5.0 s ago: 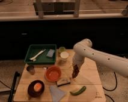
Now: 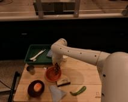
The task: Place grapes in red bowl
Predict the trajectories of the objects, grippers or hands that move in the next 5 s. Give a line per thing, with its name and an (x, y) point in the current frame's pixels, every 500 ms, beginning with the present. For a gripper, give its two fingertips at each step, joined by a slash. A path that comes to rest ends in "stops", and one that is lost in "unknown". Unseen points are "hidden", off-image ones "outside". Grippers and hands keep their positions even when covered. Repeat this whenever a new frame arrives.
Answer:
robot's right gripper: (56, 67)/(56, 66) (56, 66)/(56, 66) (56, 66)/(56, 66) (56, 66)/(55, 66) (57, 66)/(55, 66) (56, 66)/(55, 66) (57, 66)/(54, 66) (58, 66)/(53, 65) (59, 66)/(53, 65) (59, 66)/(53, 65) (57, 65)/(55, 65)

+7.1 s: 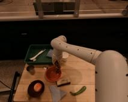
dark red grapes: (57, 67) (56, 69) stops

